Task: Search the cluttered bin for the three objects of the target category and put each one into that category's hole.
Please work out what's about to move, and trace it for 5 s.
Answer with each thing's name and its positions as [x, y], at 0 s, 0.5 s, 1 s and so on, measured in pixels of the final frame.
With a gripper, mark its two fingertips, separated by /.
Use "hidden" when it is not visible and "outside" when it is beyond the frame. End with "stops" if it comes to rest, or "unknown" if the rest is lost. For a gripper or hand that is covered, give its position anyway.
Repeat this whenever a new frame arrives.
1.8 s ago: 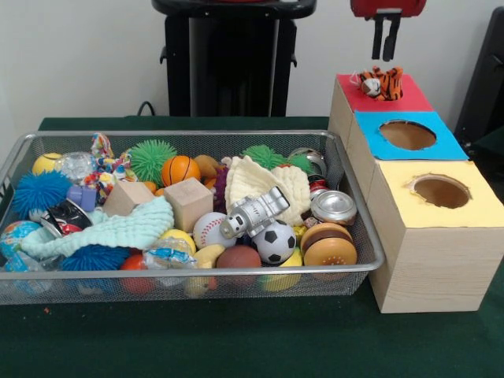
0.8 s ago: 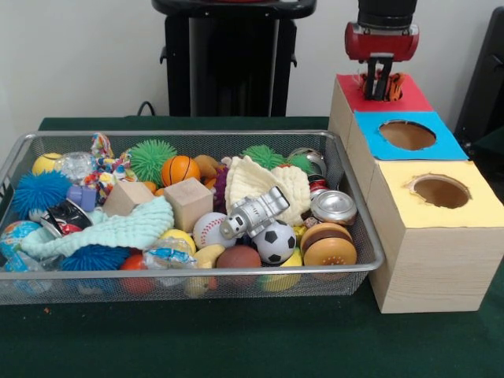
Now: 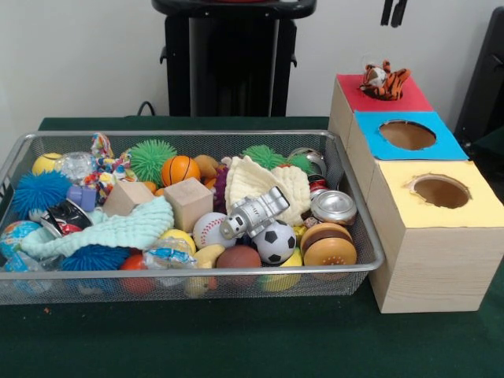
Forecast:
gripper: [388, 28]/[388, 28] [395, 20]/[395, 20] [387, 44]/[387, 44] [371, 74]/[371, 74] [360, 93]/[360, 93] [361, 98]/[361, 98] [367, 77]/[367, 77] [381, 18]/[381, 18] [383, 21]/[383, 21] [375, 57]/[375, 57] [367, 91]/[367, 91]

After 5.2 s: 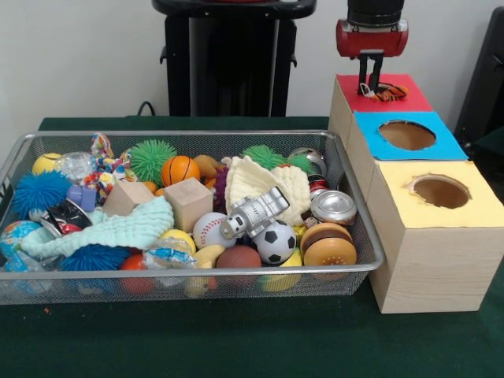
gripper: [365, 96]/[365, 96] [366, 95]/[366, 95] [379, 35]/[379, 35] [386, 6]/[386, 6] [390, 53]/[390, 53] [382, 81]/[382, 81] [376, 87]/[376, 87] [376, 86]/[376, 86] [376, 87]/[376, 87] [376, 88]/[376, 88] [376, 106]/[376, 106]

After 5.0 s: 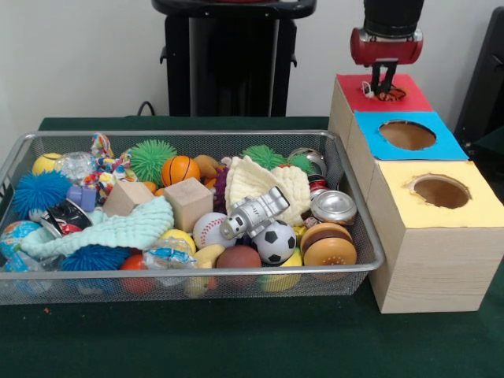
gripper: [376, 101]/[376, 101] [372, 120]/[372, 120] [374, 118]/[374, 118] [381, 62]/[381, 62] [346, 40]/[346, 40] [265, 43]/[234, 42] [251, 63]/[220, 64] [261, 106]/[233, 110] [246, 118]/[219, 123] [230, 124]/[203, 128] [226, 133]/[200, 139]

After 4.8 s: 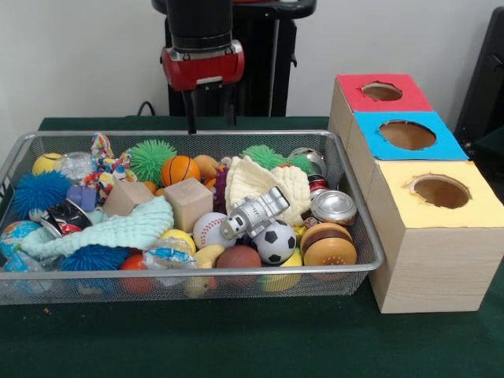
gripper: [224, 130]/[198, 135] [233, 139]/[209, 146] [239, 148]/[216, 156] [220, 158]/[198, 165] [215, 159]/[193, 166] [208, 147]/[186, 154] [204, 150]/[182, 157] [199, 166]/[176, 173] [203, 169]/[180, 175] [214, 161]/[191, 168] [226, 161]/[203, 168]

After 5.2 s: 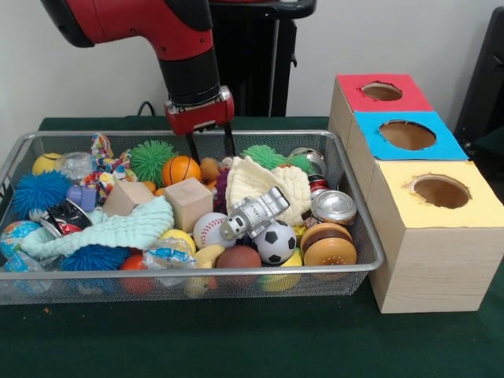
brown plush monkey: [209, 169] [208, 168] [209, 168] [192, 159] [180, 155] [178, 154] [178, 155] [174, 153] [160, 148] [142, 145] [137, 115]
green spiky ball: [153, 162] [153, 162] [153, 162] [151, 162] [148, 161] [147, 161] [147, 161] [144, 161] [139, 162] [131, 164] [133, 163]
gripper: [227, 162]/[204, 170] [243, 173]/[223, 180] [238, 176]/[238, 176] [230, 167]/[216, 172] [212, 158]/[191, 164] [203, 160]/[181, 165] [206, 163]/[186, 169] [200, 165]/[180, 170] [182, 155]/[162, 159] [154, 149]/[144, 150] [131, 135]/[131, 135]

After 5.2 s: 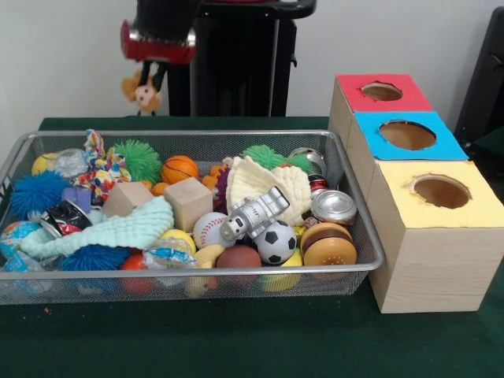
brown plush monkey: [141, 92] [236, 37] [312, 25] [360, 31] [356, 50] [368, 57] [375, 64] [372, 72] [375, 75] [381, 83] [379, 88]
gripper: [141, 106]/[141, 106] [230, 30]/[230, 30] [327, 21]/[327, 21] [370, 30]/[370, 30] [357, 51]/[357, 51] [374, 59]/[374, 59] [383, 62]/[383, 62] [373, 78]/[373, 78] [377, 78]/[377, 78] [385, 86]/[385, 86] [395, 95]/[371, 96]

